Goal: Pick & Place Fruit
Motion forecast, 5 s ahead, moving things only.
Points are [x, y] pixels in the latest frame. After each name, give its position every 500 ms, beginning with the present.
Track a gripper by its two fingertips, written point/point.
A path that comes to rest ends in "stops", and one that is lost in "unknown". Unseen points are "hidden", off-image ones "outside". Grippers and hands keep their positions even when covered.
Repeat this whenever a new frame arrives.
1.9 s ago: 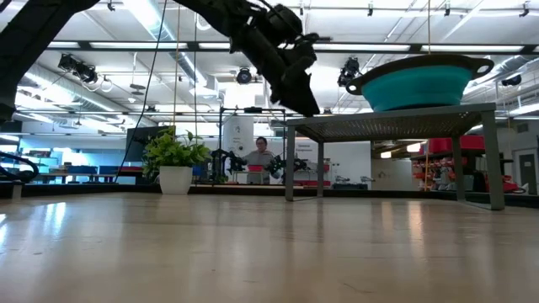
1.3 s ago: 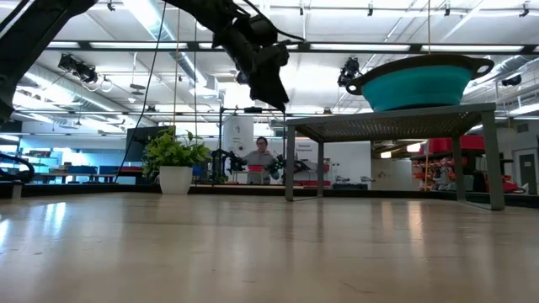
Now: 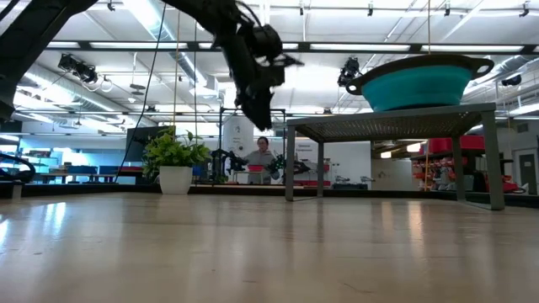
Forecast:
robot's left gripper: [265, 128]/[271, 126] [265, 134]/[271, 133] [260, 126]/[257, 130] [271, 114]/[271, 116] [281, 105]/[281, 98] [285, 120]/[286, 116] [283, 126]/[285, 122] [281, 129]/[283, 125] [284, 132]/[286, 129] stops

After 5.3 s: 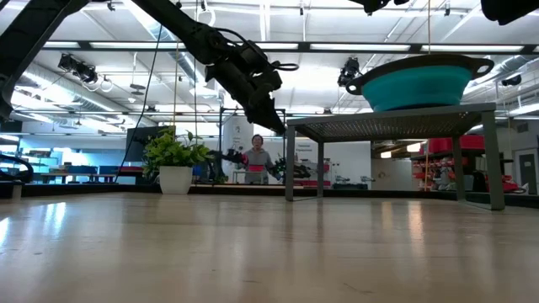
small grey utensil: [284, 125] [297, 118] [298, 117] [299, 117] [300, 117] [302, 116] [305, 115] [306, 115] [309, 114] [315, 114] [318, 113]
robot's left gripper: [285, 131]/[286, 130] [288, 118]/[289, 118] [290, 118]/[291, 116] [292, 124]/[294, 123] [297, 121]/[299, 121] [295, 114]/[297, 115] [301, 113]/[301, 113] [303, 114]/[303, 114] [306, 112]/[306, 112] [312, 109]/[312, 109] [305, 113]/[305, 113]

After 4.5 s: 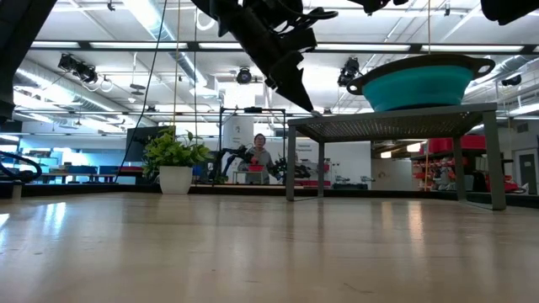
robot's left gripper: [312, 109]/[312, 109] [305, 113]/[305, 113] [303, 105]/[303, 105] [323, 104]/[323, 104] [327, 114]/[327, 114] [324, 116]/[325, 116] [326, 114]/[326, 114] [330, 110]/[330, 110] [316, 60]/[316, 60] [296, 65]/[296, 65] [243, 39]/[243, 39]

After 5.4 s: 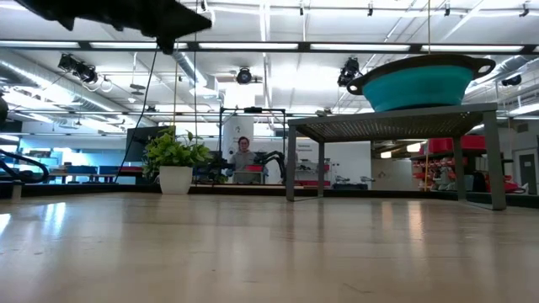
robot's left gripper: [214, 28]/[214, 28] [187, 17]/[186, 17] [186, 22]/[185, 22] [185, 21]/[185, 20] [175, 23]/[174, 22] [151, 26]/[151, 26] [139, 44]/[139, 44] [141, 55]/[141, 55] [142, 63]/[141, 62] stops
robot's right gripper: outside outside outside outside [474, 21]/[472, 22] [455, 35]/[453, 37] [452, 42]/[451, 43] [457, 40]/[455, 41] [456, 48]/[454, 49] stops

